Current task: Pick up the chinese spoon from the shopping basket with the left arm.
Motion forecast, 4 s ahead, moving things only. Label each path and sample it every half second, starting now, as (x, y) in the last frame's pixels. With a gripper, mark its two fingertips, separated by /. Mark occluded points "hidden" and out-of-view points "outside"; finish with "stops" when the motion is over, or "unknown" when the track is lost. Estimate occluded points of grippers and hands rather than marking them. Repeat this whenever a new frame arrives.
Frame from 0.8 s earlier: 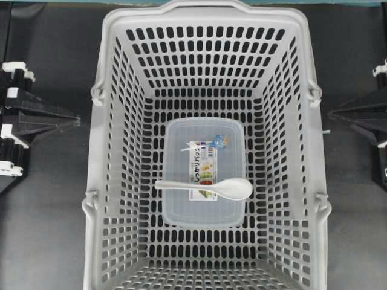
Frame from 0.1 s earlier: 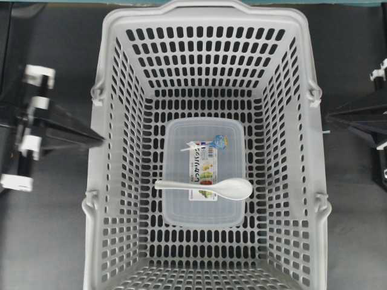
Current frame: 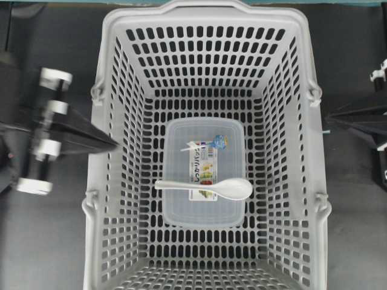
white chinese spoon: (210, 188) (210, 188) (211, 189) (212, 191) (212, 192) (219, 184) (226, 176) stops
left gripper: (119, 144)/(117, 148) (173, 159)/(170, 170) (176, 167)/(175, 177) (180, 176)/(179, 184) (183, 184)/(183, 191) (184, 176)/(183, 183) (184, 168)/(184, 175) stops
right gripper: (327, 115)/(327, 119) (325, 106)/(328, 129) (324, 104)/(328, 132) (323, 102)/(328, 134) stops

